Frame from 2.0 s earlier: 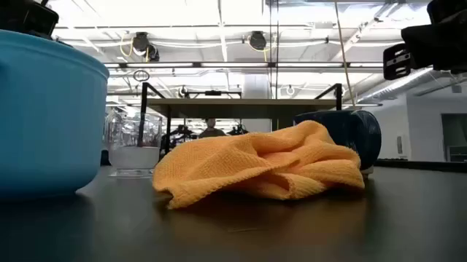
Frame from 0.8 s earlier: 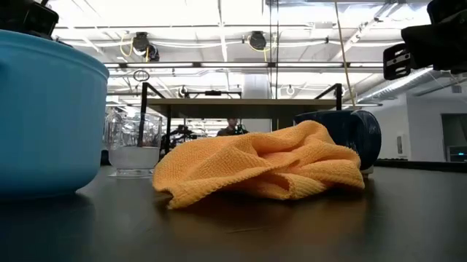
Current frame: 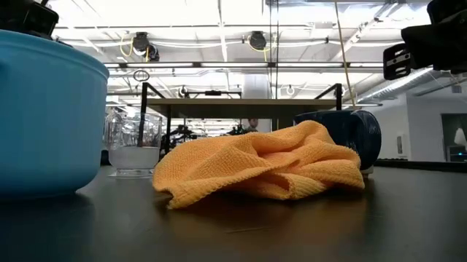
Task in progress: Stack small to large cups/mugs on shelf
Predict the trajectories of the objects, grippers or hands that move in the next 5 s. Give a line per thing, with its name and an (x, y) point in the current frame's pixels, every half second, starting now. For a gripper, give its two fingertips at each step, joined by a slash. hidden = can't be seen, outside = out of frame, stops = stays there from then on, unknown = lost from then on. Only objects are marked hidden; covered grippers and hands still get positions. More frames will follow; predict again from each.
left gripper: (79, 67)/(73, 70) (79, 67)/(73, 70) (79, 67)/(73, 70) (91, 56)/(87, 59) (98, 43)/(96, 46) (96, 34)/(94, 37) (96, 28)/(94, 30) (102, 31)/(101, 33) (115, 28)/(114, 30) (137, 15)/(136, 17) (144, 20)/(142, 23)
right gripper: (401, 31)/(404, 35) (401, 31)/(404, 35) (401, 31)/(404, 35) (401, 29)/(404, 33) (402, 25)/(404, 29) (402, 21)/(404, 25) (400, 18)/(402, 21) (391, 23)/(393, 26) (381, 37)/(382, 40) stops

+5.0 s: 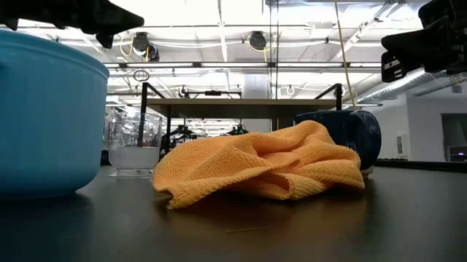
left gripper: (144, 20)/(142, 23) (144, 11)/(142, 13) (138, 14)/(138, 15) (140, 49)/(143, 48) (149, 75)/(152, 72) (147, 77)/(150, 75) (144, 80)/(148, 78) (145, 87)/(149, 85) (146, 94)/(150, 92) (147, 96)/(153, 94) (148, 100)/(155, 99)

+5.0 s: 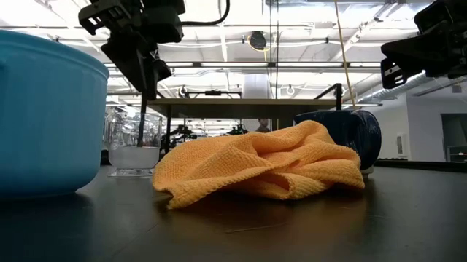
left gripper: (148, 100)/(155, 99) (152, 100)/(157, 98) (150, 108)/(155, 108) (151, 127)/(155, 124) (155, 125)/(161, 122) (153, 117)/(166, 117) (151, 115)/(166, 118) (150, 115)/(165, 119) (149, 114)/(163, 121) (146, 128)/(159, 131) (150, 128)/(161, 130)

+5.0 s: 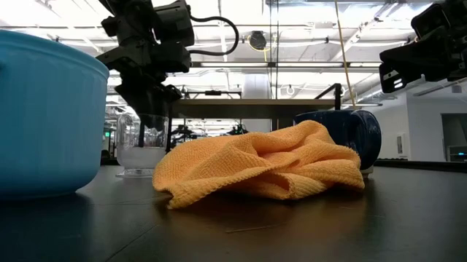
clear glass mug: (142, 144) (142, 143) (148, 98) (131, 58) (127, 46) (126, 42) (130, 42) (141, 47) (148, 48) (156, 29) (162, 16)
left gripper: (150, 128)/(161, 130) (156, 129)/(161, 128) (158, 87)/(163, 85) (135, 50)/(140, 46) (125, 41)/(129, 38) (118, 40)/(122, 36) (118, 42)/(122, 38) (129, 48)/(132, 45) (137, 49)/(139, 45) (144, 31)/(146, 28) (149, 18)/(151, 15)

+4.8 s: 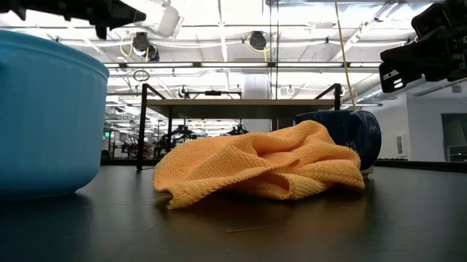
clear glass mug: (158, 17) (169, 16) (179, 15) (181, 24) (187, 31) (187, 44) (185, 58) (183, 65) (182, 68) (181, 70) (181, 72)
left gripper: (144, 18)/(146, 15) (157, 19)/(158, 15) (169, 19)/(170, 15) (171, 26)/(172, 23) (180, 31)/(181, 28) (182, 40)/(184, 38) (182, 52)/(186, 50) (182, 57)/(186, 57) (182, 60)/(186, 60) (181, 63)/(186, 62) (182, 65)/(186, 65)

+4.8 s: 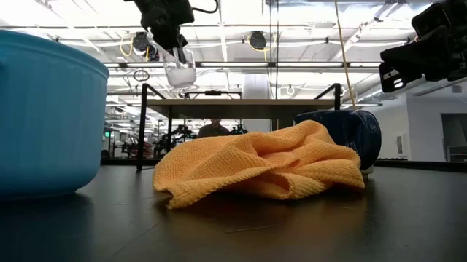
clear glass mug: (180, 70) (182, 76) (184, 82) (186, 82) (187, 83) (187, 83) (183, 82) stops
left gripper: (181, 63)/(185, 63) (183, 68)/(187, 67) (186, 73)/(189, 72) (188, 76)/(192, 75) (190, 78)/(194, 77) (190, 79)/(194, 79) (190, 78)/(196, 80) (199, 71)/(202, 69) (200, 70)/(203, 68) (202, 68)/(205, 67) (207, 63)/(210, 61)

